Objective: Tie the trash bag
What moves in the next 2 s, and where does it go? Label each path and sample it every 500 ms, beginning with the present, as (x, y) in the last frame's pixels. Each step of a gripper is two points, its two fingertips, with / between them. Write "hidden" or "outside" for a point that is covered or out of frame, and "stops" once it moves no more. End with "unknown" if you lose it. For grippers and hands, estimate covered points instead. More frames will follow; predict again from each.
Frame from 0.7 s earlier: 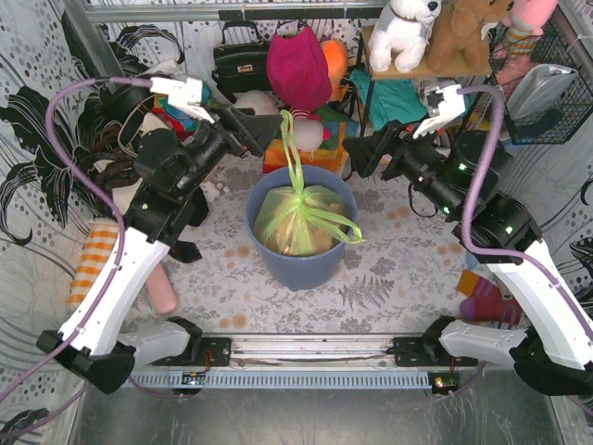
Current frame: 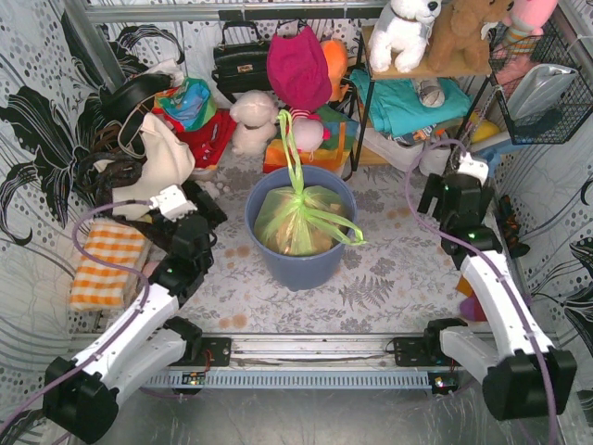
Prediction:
robot's left gripper: (179, 212)/(211, 198) (166, 239)/(195, 225) (181, 220)/(211, 213) (187, 209)/(217, 205) (188, 210)/(218, 206)
robot's right gripper: (431, 197)/(466, 205) (430, 237)/(461, 248) (421, 216)/(452, 223) (415, 215)/(446, 218) (416, 212)/(447, 215)

